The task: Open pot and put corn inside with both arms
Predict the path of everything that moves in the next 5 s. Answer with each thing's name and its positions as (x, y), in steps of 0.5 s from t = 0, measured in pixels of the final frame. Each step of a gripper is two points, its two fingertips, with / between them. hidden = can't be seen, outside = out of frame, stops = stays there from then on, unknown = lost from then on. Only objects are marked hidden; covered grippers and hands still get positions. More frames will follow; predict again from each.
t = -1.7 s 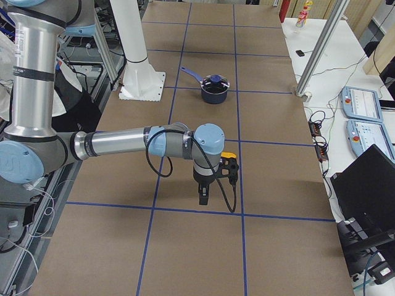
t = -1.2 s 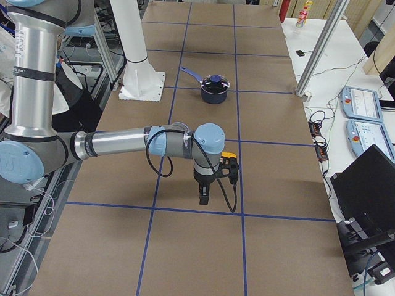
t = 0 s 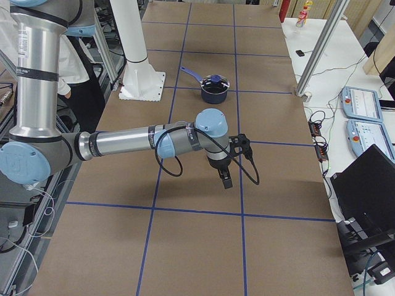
glass lid with blue knob: (215, 83) (215, 83) (215, 83) (215, 83) (215, 83) (215, 83) (215, 83) (215, 83) (215, 83) (216, 75) (215, 59)
robot's left gripper: outside (236, 3)/(232, 7) (230, 29)/(228, 34) (223, 50)/(223, 56) (221, 67)/(223, 75) (217, 72)/(219, 82) (214, 75)/(215, 85) (213, 77)/(215, 85) (214, 78)/(215, 85) (215, 70)/(216, 76) (217, 46)/(215, 51)
robot's right gripper: (221, 165)/(227, 185) (224, 156)/(228, 176) (223, 156)/(227, 175) (222, 157)/(226, 177) (222, 159)/(225, 178) (222, 160)/(225, 180) (221, 160)/(224, 180) (221, 160)/(225, 179) stops

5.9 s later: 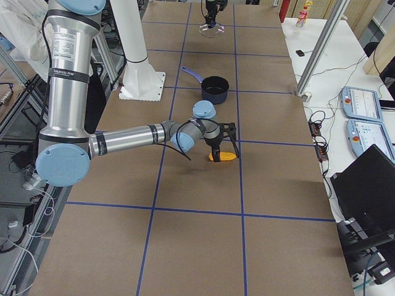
glass lid with blue knob: (212, 30) (211, 33) (211, 36) (212, 40) stops
yellow corn cob: (222, 157) (222, 157) (222, 157) (222, 157) (222, 157) (222, 157) (222, 154) (223, 151) (224, 135) (225, 107) (224, 87)
robot's left gripper: (212, 24)/(209, 29) (209, 25)/(205, 29) (211, 31)/(207, 35) (212, 34)/(209, 38) (214, 33)/(209, 39) (215, 30)/(210, 35) (219, 22)/(214, 27) (220, 21)/(215, 26) (220, 21)/(215, 26) (223, 11)/(219, 16) outside
robot's right gripper: (218, 145)/(219, 161) (220, 141)/(222, 156) (224, 139)/(225, 153) (224, 138)/(226, 153) (225, 139)/(227, 153) (225, 140)/(227, 154) (224, 149)/(226, 162) (222, 154)/(223, 160) (226, 132)/(227, 137) (231, 98)/(231, 103) (223, 83)/(222, 88)

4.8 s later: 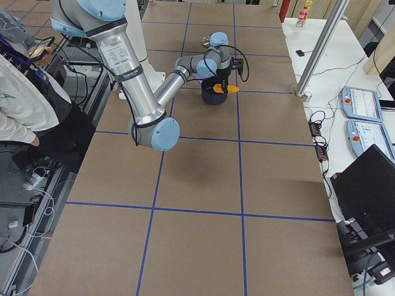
yellow corn cob: (226, 89) (220, 85) (215, 82) (213, 91) stops
robot's left gripper: outside/(221, 2) outside outside outside outside outside outside outside outside outside outside
robot's right gripper: (226, 88)/(226, 92) (218, 80)/(218, 84) (215, 81)/(215, 85) (219, 77)/(218, 87) (235, 85)/(235, 96) (251, 113)/(256, 126) (245, 150)/(251, 166) (220, 184)/(223, 205) (210, 194)/(211, 216) stops

